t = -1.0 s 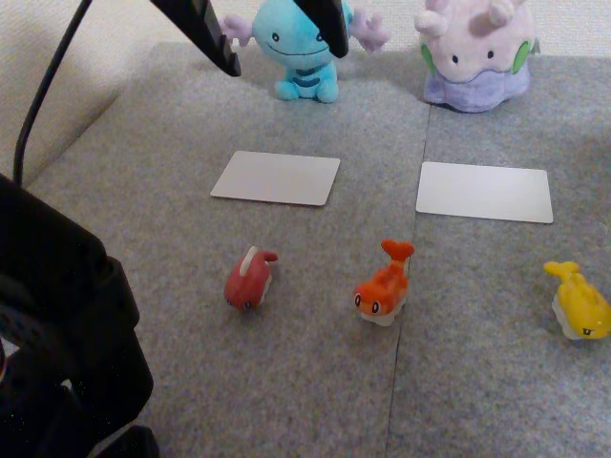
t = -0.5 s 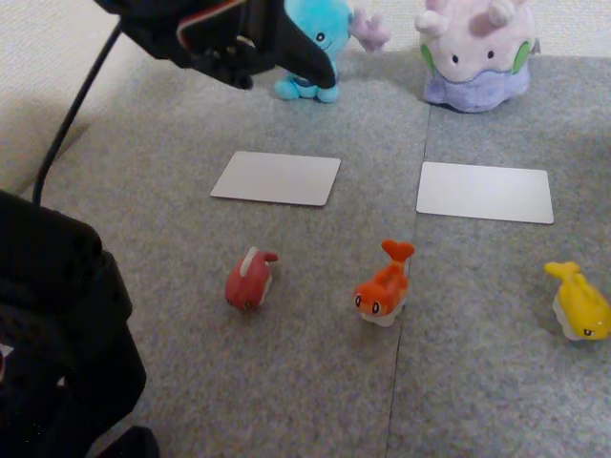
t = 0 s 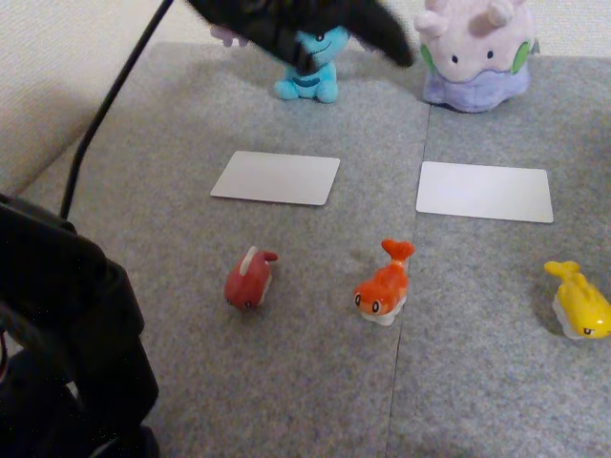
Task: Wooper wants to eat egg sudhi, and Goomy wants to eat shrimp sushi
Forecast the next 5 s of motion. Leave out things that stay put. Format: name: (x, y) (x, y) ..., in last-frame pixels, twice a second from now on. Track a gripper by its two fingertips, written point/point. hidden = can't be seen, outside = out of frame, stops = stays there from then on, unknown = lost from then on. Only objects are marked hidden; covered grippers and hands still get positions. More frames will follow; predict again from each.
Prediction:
yellow fish sushi toy: (580, 303) (580, 303) (580, 303) (509, 250) (419, 184) (329, 117) (294, 139) (282, 164) stops
gripper: (321, 79)/(376, 77) (496, 150)/(572, 137) (539, 314)/(609, 321) (530, 335)/(556, 339) (504, 282)/(514, 283) (329, 132)/(337, 132) (272, 155)/(279, 155) (276, 188)/(300, 189) (250, 155)/(306, 155) (310, 87)/(382, 84) (372, 253)/(450, 270)

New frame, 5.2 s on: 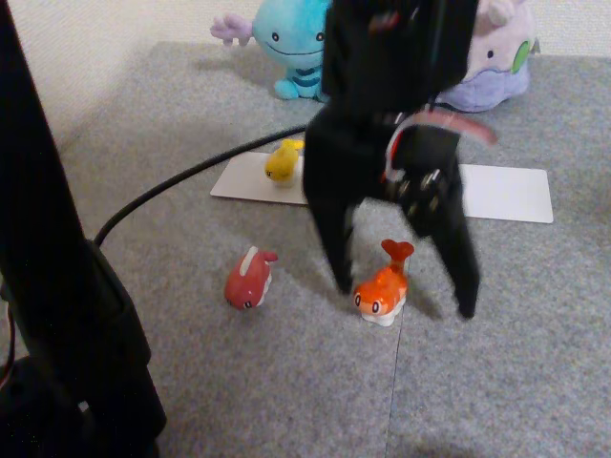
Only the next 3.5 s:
orange fish sushi toy: (384, 287) (383, 289) (410, 190) (437, 92) (490, 149) (500, 168) stops
gripper: (355, 304)/(429, 324) (367, 319)/(382, 322) (380, 254)/(388, 255) (443, 129)/(451, 129) (489, 178)/(496, 177) (497, 190)/(513, 189) (474, 174)/(521, 175) (430, 99)/(478, 97)

